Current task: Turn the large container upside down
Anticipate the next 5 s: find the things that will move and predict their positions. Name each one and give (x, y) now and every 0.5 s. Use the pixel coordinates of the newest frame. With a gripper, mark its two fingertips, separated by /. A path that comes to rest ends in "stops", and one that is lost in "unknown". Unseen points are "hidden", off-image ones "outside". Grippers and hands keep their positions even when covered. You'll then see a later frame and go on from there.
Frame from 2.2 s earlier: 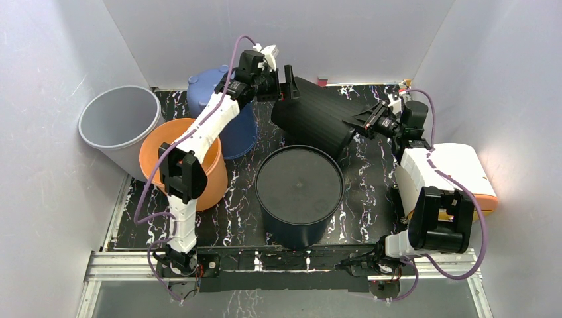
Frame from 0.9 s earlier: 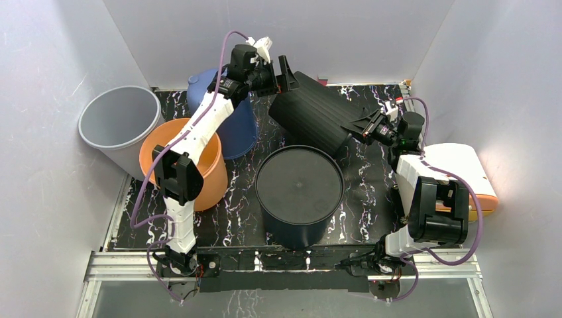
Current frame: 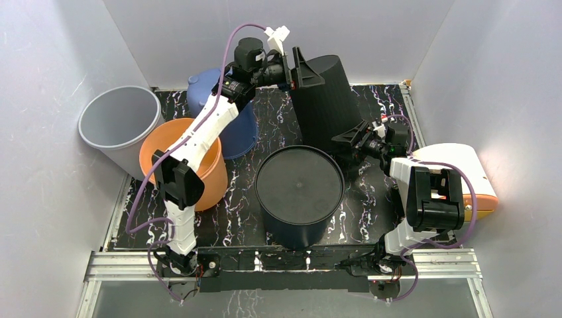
dark navy bin: (299, 197) (299, 197) (299, 197) (299, 197) (299, 197) (298, 196) (282, 185) (272, 178) (272, 178) (272, 178) (276, 170)
robot's left gripper: (310, 84)/(324, 81) (312, 85)/(325, 81) (303, 90)/(319, 88) (264, 120)/(284, 126) (246, 144)/(268, 149) (213, 122)/(240, 120) (209, 123)/(235, 119) (202, 123)/(229, 120) (224, 130)/(251, 131) (255, 158)/(277, 157) (280, 133)/(300, 133)
robot's right gripper: (334, 139)/(337, 151) (335, 146)/(342, 160) (341, 142)/(352, 155) (356, 130)/(372, 141) (317, 122)/(331, 128) (252, 174)/(270, 170) (246, 151)/(267, 147) (246, 128)/(267, 127) (297, 147)/(319, 148) (296, 158)/(321, 165) (317, 154)/(341, 160)

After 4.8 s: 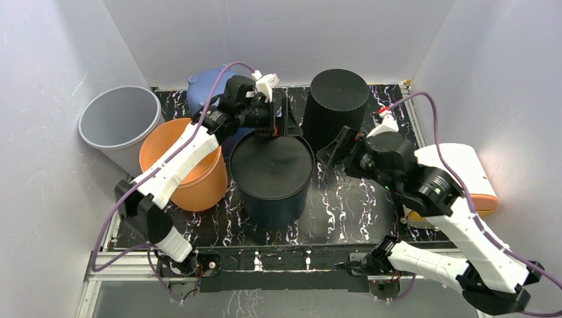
black ribbed bin: (334, 114) (334, 114) (334, 114) (335, 114) (335, 114) (335, 114) (335, 114) (335, 114) (335, 114) (335, 114) (333, 101)
dark navy bin: (272, 178) (275, 168) (274, 164) (274, 162) (274, 162) (273, 160) (270, 153) (268, 145) (267, 140) (263, 123) (267, 103)
blue footed bucket: (223, 112) (223, 112) (223, 112) (223, 112) (223, 112) (223, 112) (222, 112) (221, 112) (220, 109) (214, 102) (208, 99)
robot's left gripper: (281, 132)/(301, 132) (295, 111)/(315, 113) (289, 117)/(309, 118) (289, 112)/(310, 113) (288, 101)/(308, 103) (267, 94)/(290, 97) (264, 99)/(287, 101) (264, 100)/(287, 100) (263, 104)/(286, 103) (252, 112)/(276, 111) (251, 119)/(275, 118)
robot's right gripper: (318, 154)/(342, 160) (308, 190)/(328, 194) (296, 198)/(311, 203) (295, 197)/(308, 205) (289, 197)/(299, 208) (283, 191)/(290, 204) (275, 163)/(280, 174) (263, 168)/(268, 177) (245, 172)/(253, 181) (251, 134)/(256, 146) (265, 126)/(274, 137)

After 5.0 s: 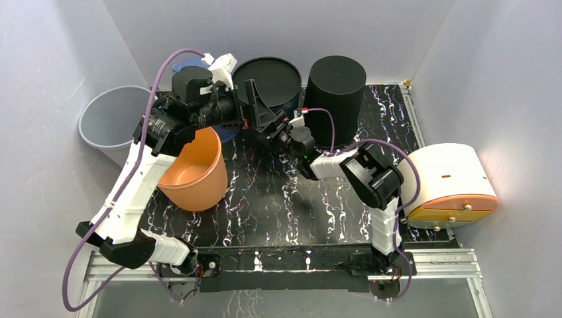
orange bucket: (184, 164) (184, 164) (184, 164) (185, 165) (193, 167) (240, 159) (298, 162) (311, 170) (318, 177) (320, 160) (320, 144)
robot's left gripper: (251, 118)/(275, 117) (247, 123)/(272, 122) (202, 133)/(232, 129) (200, 154)/(230, 151) (216, 158)/(223, 158) (238, 151)/(239, 151) (282, 139)/(282, 139) (304, 143)/(305, 142) (297, 154)/(297, 154) (282, 173)/(287, 172) (275, 169)/(285, 168)
robot's right gripper: (250, 121)/(257, 132) (276, 131)/(286, 141) (260, 119)/(268, 131) (279, 126)/(287, 138) (291, 143)/(305, 151) (318, 139)/(340, 144) (336, 137)/(362, 146) (363, 127)/(390, 141) (351, 140)/(378, 151) (339, 158)/(365, 167) (339, 159)/(365, 167)

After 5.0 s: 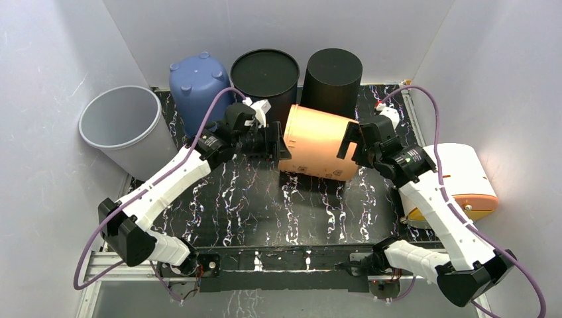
orange bucket: (320, 143) (321, 143) (321, 143) (321, 143) (323, 143) (322, 144) (320, 142) (323, 136) (314, 141) (304, 143) (295, 141)
robot's left gripper: (274, 156)/(290, 156) (274, 135)/(293, 137) (279, 127)/(296, 131) (289, 129)/(292, 130) (289, 131)/(292, 131) (287, 132)/(290, 133) (283, 136)/(286, 136) (280, 149)/(283, 150) (285, 161)/(285, 161) (276, 166)/(277, 166) (257, 159)/(261, 159)
robot's right gripper: (342, 150)/(369, 158) (345, 136)/(372, 145) (345, 135)/(372, 145) (348, 138)/(373, 148) (357, 133)/(377, 146) (346, 134)/(362, 147) (346, 129)/(360, 141) (343, 118)/(357, 130) (310, 127)/(324, 133) (291, 126)/(305, 131) (283, 118)/(297, 125)

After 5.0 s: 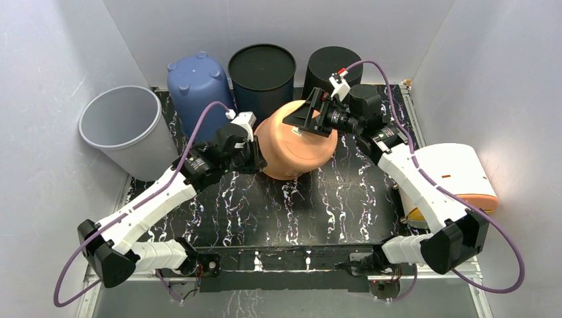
orange bucket: (295, 141) (284, 143) (284, 143) (285, 143) (309, 146) (350, 154) (351, 153) (357, 151) (363, 150) stops
large grey bin: (128, 132) (128, 132) (128, 132) (128, 132) (128, 132) (128, 132) (128, 132) (128, 132) (128, 132) (133, 137) (152, 148)
robot's left gripper: (263, 163)/(265, 163) (248, 157)/(255, 157) (239, 144)/(259, 141) (240, 121)/(258, 114) (293, 134)/(306, 130) (264, 112)/(281, 109) (185, 105)/(215, 98) (159, 111)/(189, 103) (140, 101)/(170, 95) (150, 124)/(168, 118) (164, 121)/(165, 121)
robot's right gripper: (284, 119)/(299, 125) (280, 115)/(296, 122) (296, 102)/(317, 108) (310, 108)/(334, 114) (322, 112)/(348, 118) (326, 112)/(352, 116) (277, 136)/(299, 137) (304, 136)/(331, 137) (294, 132)/(319, 131) (294, 138)/(319, 137) (294, 140)/(319, 139)

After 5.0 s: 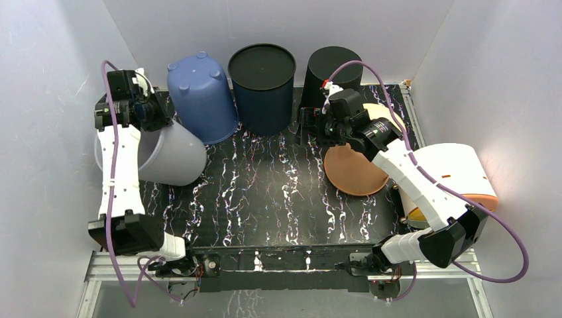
large grey bin: (148, 148) (221, 149) (267, 170) (278, 177) (278, 177) (277, 178) (276, 180) (273, 180) (270, 178) (272, 176) (282, 176)
robot's left gripper: (171, 122)/(172, 122) (227, 128)/(228, 128) (259, 145)/(259, 145) (253, 162)/(259, 157) (242, 161)/(252, 158) (236, 158)/(246, 157) (236, 158)/(239, 158) (238, 155)/(240, 155) (242, 138)/(243, 138) (242, 141)/(244, 141) (253, 148)/(254, 147)
robot's right gripper: (294, 140)/(319, 139) (300, 135)/(326, 134) (311, 128)/(338, 130) (310, 143)/(336, 146) (313, 161)/(337, 166) (310, 168)/(331, 178) (306, 169)/(326, 180) (303, 168)/(321, 178) (300, 161)/(316, 173) (297, 134)/(309, 145) (292, 117)/(300, 124)

